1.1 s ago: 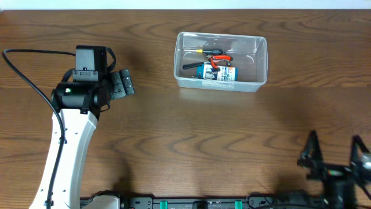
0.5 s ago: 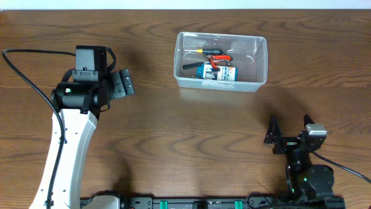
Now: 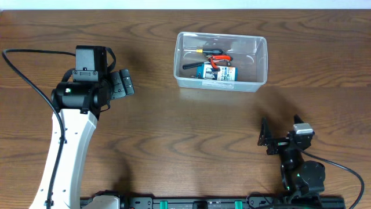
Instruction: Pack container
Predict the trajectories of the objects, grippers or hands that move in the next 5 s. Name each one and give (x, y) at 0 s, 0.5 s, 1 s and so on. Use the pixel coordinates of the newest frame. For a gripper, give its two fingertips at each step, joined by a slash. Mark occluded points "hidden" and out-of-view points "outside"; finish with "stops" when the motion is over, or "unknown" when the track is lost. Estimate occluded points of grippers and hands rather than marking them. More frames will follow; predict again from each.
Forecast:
robot's left gripper: (96, 86)/(127, 79) (96, 86)/(127, 79) (96, 86)/(127, 79) (96, 86)/(127, 79) (61, 93)/(100, 83) (33, 140)/(78, 130) (68, 122)/(103, 113) (86, 122)/(114, 113) (91, 125)/(118, 116) stops

